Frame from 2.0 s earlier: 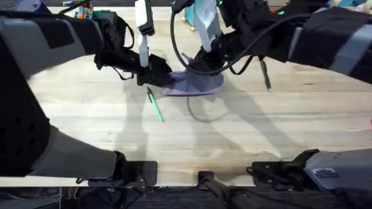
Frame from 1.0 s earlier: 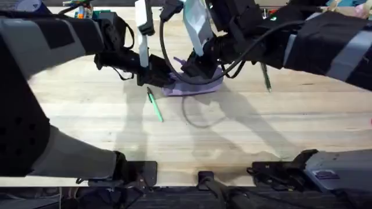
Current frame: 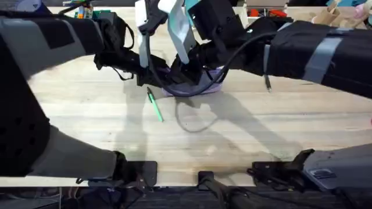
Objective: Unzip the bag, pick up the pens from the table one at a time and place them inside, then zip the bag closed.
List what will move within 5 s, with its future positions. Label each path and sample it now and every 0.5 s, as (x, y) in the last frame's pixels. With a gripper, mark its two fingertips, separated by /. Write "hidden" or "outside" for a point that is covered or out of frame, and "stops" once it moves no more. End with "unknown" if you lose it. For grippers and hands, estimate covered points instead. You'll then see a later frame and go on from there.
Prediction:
robot's left gripper: (177, 78)/(177, 78) (177, 80)/(177, 80) (178, 79)/(178, 79) (177, 69)/(180, 86) (174, 66)/(178, 87) (149, 49)/(157, 68) (150, 47)/(155, 70) (148, 41)/(153, 69) stops
robot's right gripper: (169, 73)/(169, 73) (166, 79)/(176, 58) (182, 82)/(197, 53) (191, 73)/(208, 42) (198, 80)/(209, 47) (203, 65)/(209, 47) (201, 48)/(201, 48) (207, 65)/(207, 65) (201, 73)/(201, 73) (197, 73)/(197, 73) (193, 76)/(193, 76)

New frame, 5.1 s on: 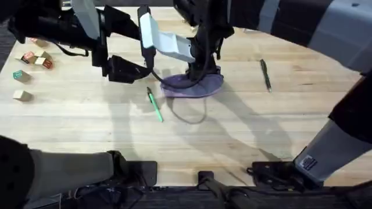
robot's right gripper: (193, 77)/(193, 77) (195, 90)/(190, 66) (195, 91)/(190, 66) (198, 76)/(201, 44) (240, 31)/(268, 13) (268, 22)/(302, 24) (260, 54)/(289, 54) (255, 61)/(281, 62) (252, 70)/(276, 71) (257, 71)/(268, 72) (264, 72)/(264, 72)

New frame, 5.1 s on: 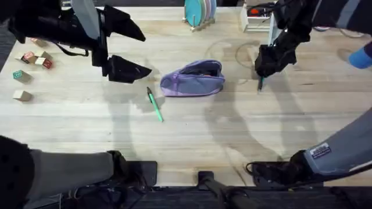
black pen: (262, 75) (255, 65) (236, 64) (222, 66) hidden hidden hidden hidden hidden hidden hidden
robot's left gripper: (147, 40)/(153, 68) (147, 40)/(153, 68) (147, 40)/(153, 68) (147, 40)/(153, 68) (147, 40)/(153, 68) (147, 40)/(153, 68) (147, 40)/(153, 68) (145, 46)/(150, 73) (125, 52)/(143, 71) (122, 67)/(147, 64) (117, 70)/(143, 61)
robot's right gripper: (265, 73)/(265, 73) (255, 53)/(255, 53) (233, 64)/(233, 64) (227, 67)/(227, 67) (212, 76)/(212, 76) (189, 79)/(189, 79) (194, 93)/(183, 67) (191, 90)/(185, 61) (201, 60)/(208, 25) (211, 48)/(225, 15) (211, 49)/(225, 15)

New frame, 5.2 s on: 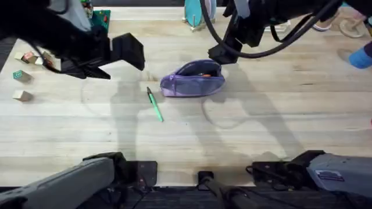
green pen: (155, 105) (155, 105) (155, 105) (155, 105) (155, 105) (155, 105) (153, 105) (151, 100) (153, 68) (167, 41) (195, 37)
robot's left gripper: (112, 75)/(141, 66) (134, 90)/(163, 84) (141, 106)/(168, 100) (142, 109)/(167, 103) (141, 110)/(167, 104) (139, 112)/(165, 105) (142, 111)/(160, 105) (153, 107)/(153, 107) (154, 87)/(154, 87) (164, 36)/(164, 36) (198, 36)/(198, 36)
robot's right gripper: (211, 49)/(225, 15) (212, 48)/(225, 15) (215, 46)/(229, 14) (215, 46)/(229, 14) (215, 46)/(229, 14) (215, 46)/(229, 14) (214, 46)/(229, 14) (214, 46)/(229, 14) (220, 35)/(240, 2) (247, 27)/outside (255, 34)/outside

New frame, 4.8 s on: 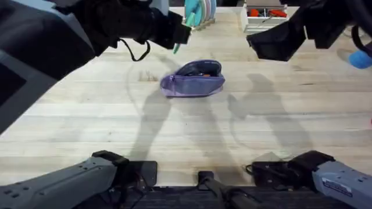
green pen: (185, 31) (210, 46) hidden hidden hidden hidden hidden hidden hidden hidden hidden
robot's left gripper: (186, 32)/(186, 32) (208, 50)/(208, 50) (206, 71)/(206, 71) (191, 76)/(191, 77) (184, 68)/(196, 86) (165, 42)/(182, 64) (136, 41)/(154, 62) (123, 35)/(141, 58) (141, 59)/(144, 88) (150, 68)/(149, 92) (150, 68)/(149, 92)
robot's right gripper: (252, 34)/outside (259, 30)/outside (259, 30)/outside (259, 30)/outside (259, 30)/outside (259, 30)/outside (251, 33)/outside (230, 46)/(254, 11) (198, 35)/(226, 25) (192, 36)/(222, 48) (181, 55)/(217, 60)

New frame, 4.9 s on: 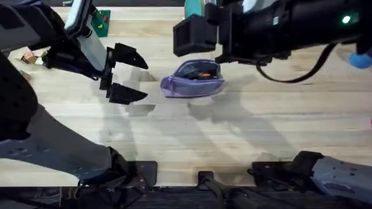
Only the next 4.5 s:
robot's right gripper: (183, 51)/(219, 57) (168, 75)/(205, 72) (163, 78)/(199, 79) (160, 77)/(195, 81) (158, 76)/(194, 81) (156, 82)/(188, 85) (152, 82)/(183, 85) (153, 81)/(183, 84) (162, 78)/(179, 80) (165, 79)/(176, 80)

